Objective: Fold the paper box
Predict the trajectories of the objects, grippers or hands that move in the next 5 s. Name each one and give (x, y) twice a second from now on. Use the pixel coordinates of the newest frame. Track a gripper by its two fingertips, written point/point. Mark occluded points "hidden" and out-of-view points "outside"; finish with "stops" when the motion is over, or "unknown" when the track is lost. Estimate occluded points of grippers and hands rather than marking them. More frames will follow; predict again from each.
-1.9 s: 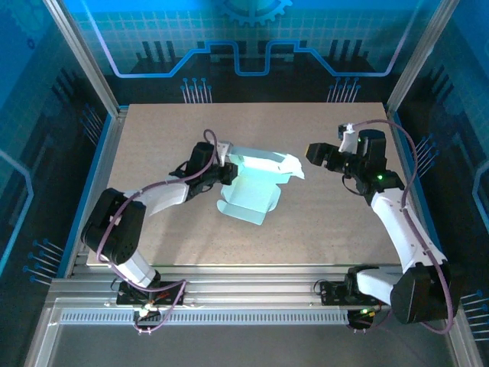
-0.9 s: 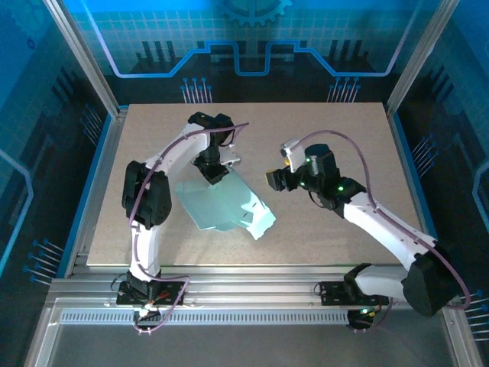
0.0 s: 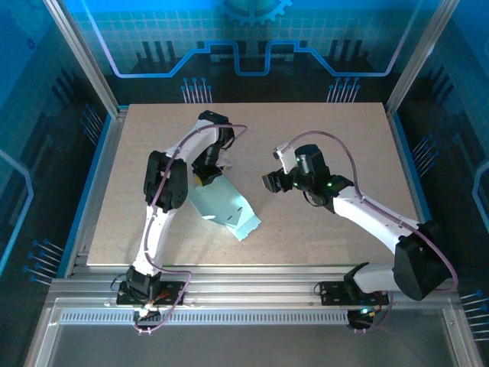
mint green paper box: (225, 206) (226, 205) (226, 205) (226, 205) (226, 205) (230, 202) (241, 196) (251, 190) (255, 188) stops
robot's left gripper: (200, 185)/(201, 186) (200, 182)/(204, 186) (207, 159)/(222, 177) (186, 125)/(214, 136) (143, 200)/(162, 189) (179, 209)/(191, 202) (212, 174)/(222, 169) (244, 166)/(255, 161) (205, 176)/(220, 169) (202, 194)/(219, 188) (214, 165)/(234, 165)
robot's right gripper: (265, 176)/(282, 165) (268, 173)/(284, 163) (269, 171)/(286, 162) (270, 172)/(287, 165) (266, 172)/(283, 166) (258, 170)/(275, 164) (283, 169)/(300, 169) (288, 176)/(303, 173) (284, 177)/(293, 168) (278, 177)/(284, 167) (278, 178)/(284, 168)

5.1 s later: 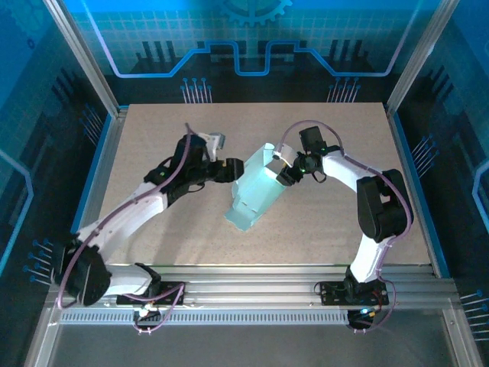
mint green paper box: (255, 188) (255, 187) (255, 187) (257, 185) (258, 184) (259, 185) (260, 182) (261, 173) (258, 174) stops
robot's left gripper: (224, 164)/(241, 166) (235, 165)/(244, 167) (235, 167)/(240, 168) (234, 166)/(236, 166) (232, 168)/(232, 168) (232, 168)/(232, 168) (225, 163)/(239, 163) (240, 169)/(257, 181) (261, 194)/(269, 205) (265, 199)/(268, 205) (262, 199)/(264, 201)
robot's right gripper: (278, 178)/(284, 167) (278, 179)/(284, 168) (277, 176)/(281, 169) (275, 177)/(277, 172) (275, 175)/(277, 171) (277, 173)/(277, 173) (277, 172)/(277, 171) (285, 170)/(285, 170) (280, 175)/(281, 175) stops

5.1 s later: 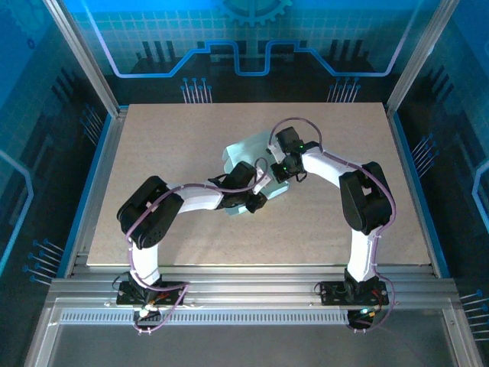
robot's left gripper: (261, 198)/(263, 199) (262, 195)/(265, 197) (259, 194)/(265, 197) (250, 183)/(264, 190) (211, 179)/(224, 179) (220, 190)/(224, 190) (228, 190)/(231, 189) (239, 187)/(239, 187) (241, 181)/(242, 180) (227, 184)/(230, 181) (222, 200)/(230, 193)

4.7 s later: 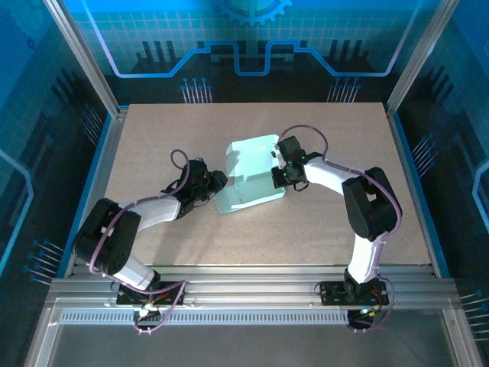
robot's left gripper: (220, 183)/(225, 179) (222, 213)/(230, 203) (230, 208)/(238, 198) (237, 201)/(242, 195) (241, 201)/(245, 198) (234, 208)/(244, 199) (245, 208)/(249, 204) (247, 205)/(250, 203) (252, 206)/(254, 206) (257, 208)/(260, 208) (252, 204)/(265, 204)

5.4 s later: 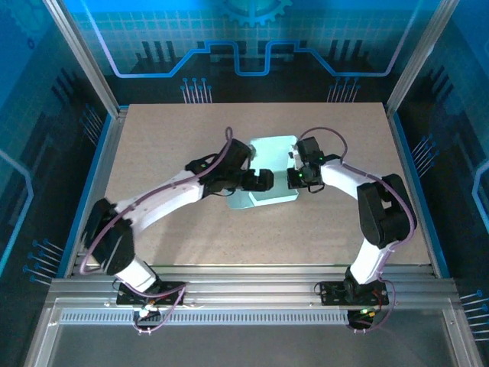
mint green paper box: (270, 172) (269, 161) (274, 150) (274, 150) (273, 156) (269, 163) (266, 169) (263, 174) (264, 179) stops
robot's left gripper: (243, 181)/(269, 181) (180, 184)/(198, 169) (215, 181)/(225, 168) (232, 173)/(239, 165) (238, 176)/(244, 169) (241, 181)/(247, 176) (244, 187)/(248, 184) (242, 194)/(246, 190) (242, 198)/(246, 196) (243, 199)/(246, 198) (245, 200)/(248, 199)
robot's right gripper: (292, 182)/(292, 182) (288, 174)/(288, 174) (285, 167)/(285, 167) (284, 167)/(285, 167) (285, 175)/(285, 175) (289, 176)/(289, 176) (289, 178)/(290, 178) (288, 183)/(289, 183) (286, 191)/(287, 191) stops

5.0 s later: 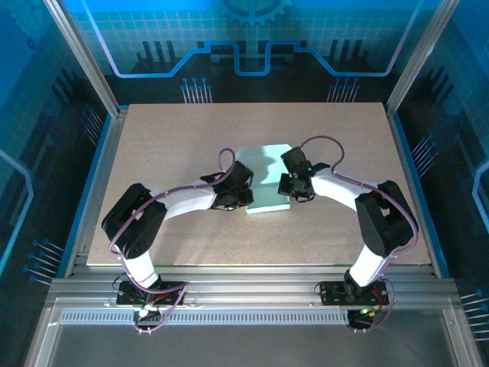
mint green paper box: (265, 178) (265, 177) (263, 177) (260, 178) (257, 178) (254, 178) (254, 178) (258, 176) stops
robot's left gripper: (245, 200)/(248, 199) (246, 198)/(246, 198) (242, 199)/(246, 199) (241, 200)/(243, 200) (235, 200)/(236, 200) (232, 200)/(233, 200) (228, 203)/(234, 202) (224, 198)/(236, 196) (221, 203)/(246, 197) (213, 196)/(238, 189) (193, 198)/(218, 187)
robot's right gripper: (287, 189)/(287, 190) (286, 190)/(287, 190) (285, 190)/(285, 190) (284, 190)/(285, 190) (280, 191)/(280, 191) (277, 191)/(278, 191) (277, 191)/(277, 192) (278, 192)/(278, 192) (280, 192)/(281, 192) (281, 189)/(281, 189) (281, 185)/(281, 185)

